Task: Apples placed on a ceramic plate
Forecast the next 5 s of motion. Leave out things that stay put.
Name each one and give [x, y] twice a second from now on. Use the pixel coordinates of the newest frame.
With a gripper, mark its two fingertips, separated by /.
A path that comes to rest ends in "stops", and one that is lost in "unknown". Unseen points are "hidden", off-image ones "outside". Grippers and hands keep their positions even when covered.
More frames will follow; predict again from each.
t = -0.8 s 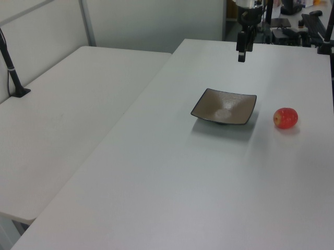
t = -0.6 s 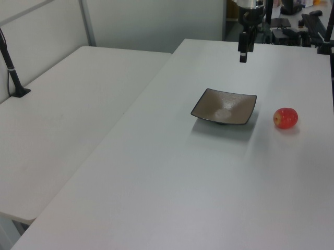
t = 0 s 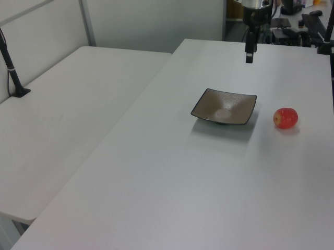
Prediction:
red apple: [285, 118] [285, 118] [285, 118] [285, 118] [285, 118] [280, 113] [265, 98] [253, 90] [252, 90] [221, 101] [225, 104]
gripper: [253, 53]/[250, 63] [269, 67]/[278, 77] [279, 89]/[289, 101] [283, 99]/[295, 112] [282, 112]/[294, 124] [281, 114]/[290, 124] [262, 92]/[267, 103] [253, 86]/[255, 97] [252, 86]/[255, 97] [252, 85]/[255, 97] [252, 81]/[254, 95]

